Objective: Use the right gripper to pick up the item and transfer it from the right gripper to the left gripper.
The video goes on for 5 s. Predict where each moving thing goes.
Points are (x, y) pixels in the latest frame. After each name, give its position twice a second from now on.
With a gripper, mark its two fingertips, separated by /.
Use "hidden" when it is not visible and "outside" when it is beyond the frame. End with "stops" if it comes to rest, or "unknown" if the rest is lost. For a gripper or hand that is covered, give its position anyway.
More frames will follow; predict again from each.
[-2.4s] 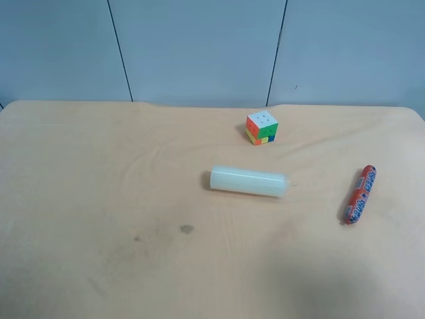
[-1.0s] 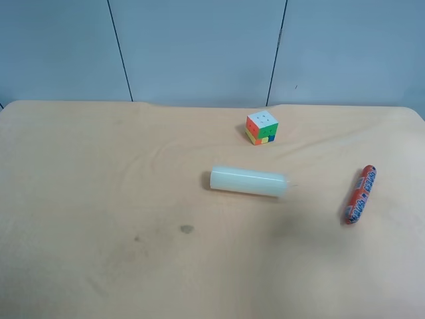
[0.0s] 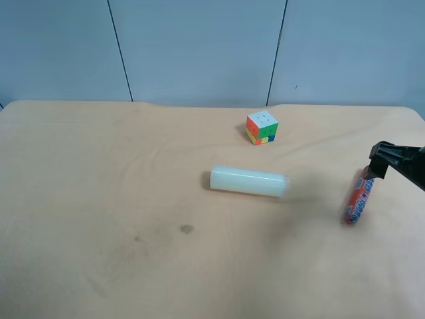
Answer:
red wrapped sausage: (360, 195) (360, 195) (360, 195) (360, 195) (360, 195) (360, 195) (360, 195) (347, 168) (305, 117) (247, 60) (204, 39)
right gripper: (369, 176)/(424, 213) (348, 191)/(401, 221) (334, 200)/(382, 226) (336, 205)/(375, 227) (342, 212)/(373, 228) (346, 216)/(370, 227) (350, 217)/(366, 225) (342, 196)/(357, 202) (309, 152)/(322, 159) (258, 100)/(270, 104) (225, 86)/(236, 90)

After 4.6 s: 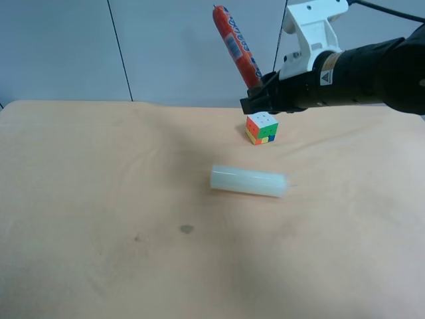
red wrapped sausage: (240, 53) (200, 38) (192, 39) stops
left gripper: outside outside outside outside outside outside outside (41, 21)/(3, 56) (122, 18)/(70, 52) (183, 7)/(127, 37) (202, 0)/(145, 25)
right gripper: (252, 94)/(264, 98) (222, 86)/(232, 89) (214, 87)/(225, 90) stops

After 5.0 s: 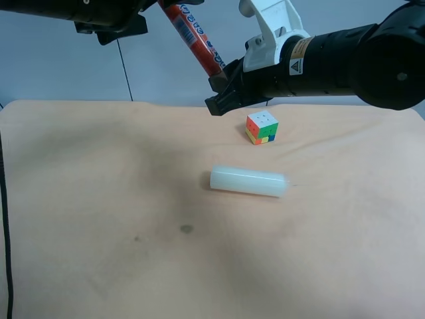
red wrapped sausage: (191, 37) (191, 37) (192, 37) (194, 37) (195, 37) (195, 37) (194, 38) (194, 42) (193, 47) stops
left gripper: (202, 0)/(145, 25) (212, 0)/(155, 14) (212, 0)/(162, 21) (201, 0)/(171, 13) (196, 1)/(175, 9) (196, 1)/(175, 9) (196, 1)/(175, 10) (195, 2)/(175, 11) stops
right gripper: (213, 85)/(224, 88) (213, 85)/(224, 88) (213, 85)/(224, 88) (213, 85)/(224, 88) (213, 85)/(224, 88) (213, 85)/(224, 88) (211, 86)/(224, 90) (204, 89)/(223, 98) (196, 93)/(222, 106) (198, 89)/(227, 106) (221, 70)/(252, 88)

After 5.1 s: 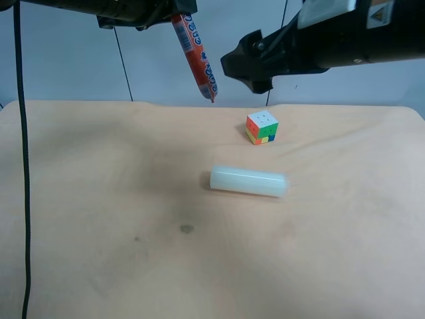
red wrapped sausage: (193, 48) (193, 48) (193, 48) (193, 48) (193, 48) (193, 48) (193, 48) (174, 64) (150, 85) (127, 117) (106, 157)
left gripper: (194, 4)/(174, 12) (194, 4)/(174, 12) (194, 4)/(174, 12) (194, 4)/(174, 12) (194, 4)/(174, 12) (194, 4)/(174, 12) (194, 4)/(174, 12) (179, 23)/(160, 27) (160, 49)/(142, 47) (142, 85)/(125, 81) (126, 132)/(111, 126)
right gripper: (224, 66)/(256, 85) (312, 42)/(371, 62) (411, 163)/(424, 199) outside outside outside outside outside outside outside outside

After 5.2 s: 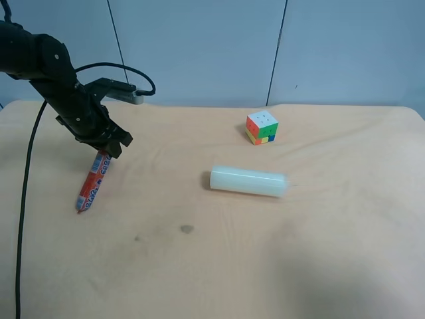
red wrapped sausage: (96, 177) (102, 177) (109, 177) (112, 177) stops
left gripper: (118, 154)/(104, 148) (127, 155)/(107, 146) (136, 155)/(110, 143) (139, 152)/(109, 138) (136, 143)/(104, 129) (120, 117)/(85, 105) (75, 111)/(30, 104) outside outside outside outside

